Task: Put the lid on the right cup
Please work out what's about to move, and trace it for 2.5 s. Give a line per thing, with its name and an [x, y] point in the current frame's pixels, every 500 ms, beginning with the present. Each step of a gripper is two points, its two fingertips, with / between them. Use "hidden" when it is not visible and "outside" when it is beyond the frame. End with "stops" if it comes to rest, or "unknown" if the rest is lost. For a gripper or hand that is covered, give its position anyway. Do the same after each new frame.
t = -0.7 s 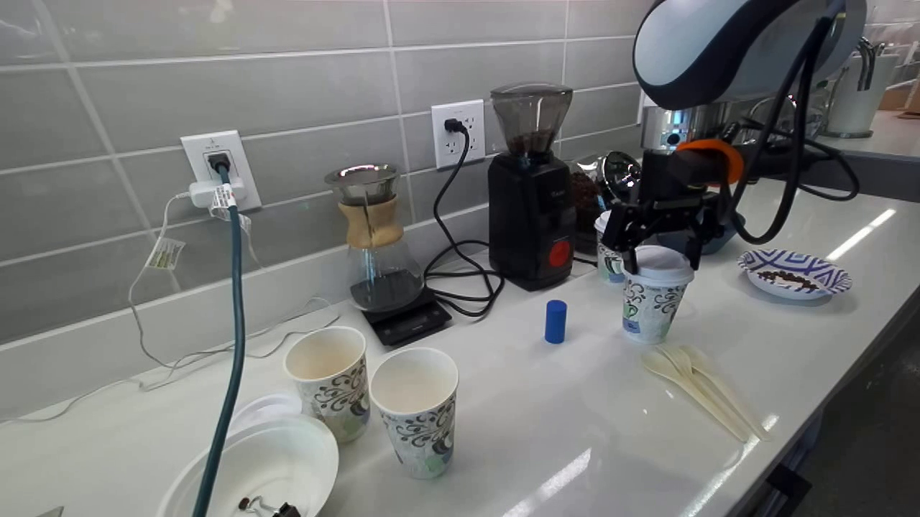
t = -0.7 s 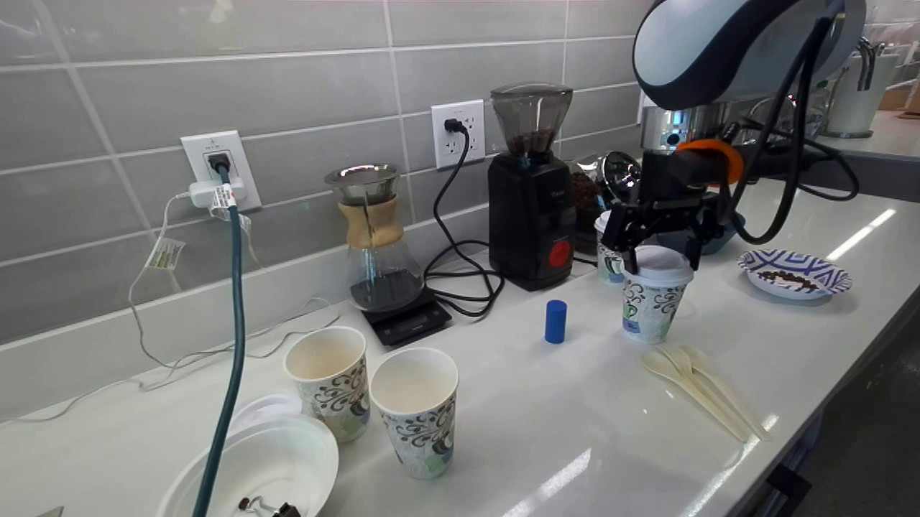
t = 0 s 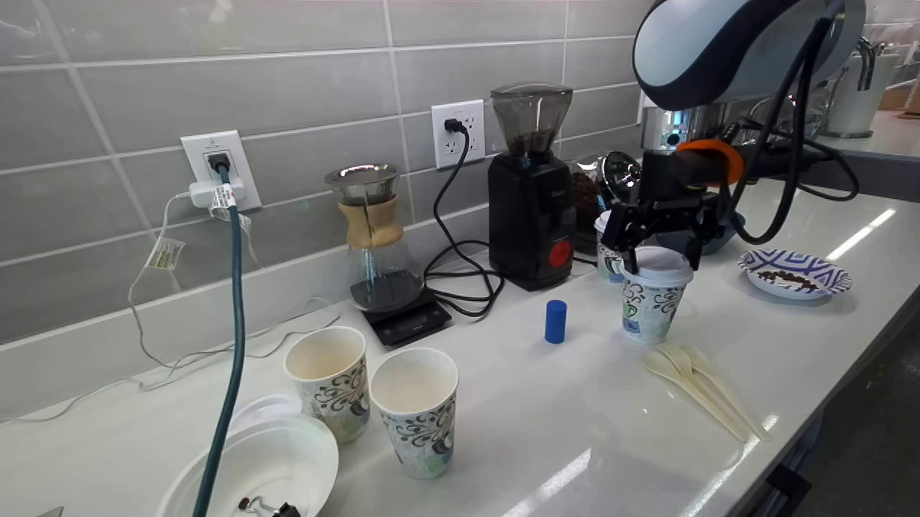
gripper: [689, 269]/[632, 277] [689, 262]/[631, 270] [690, 258]/[632, 266] [699, 238]/[640, 248] [747, 189]/[684, 201] [864, 122]/[794, 135]

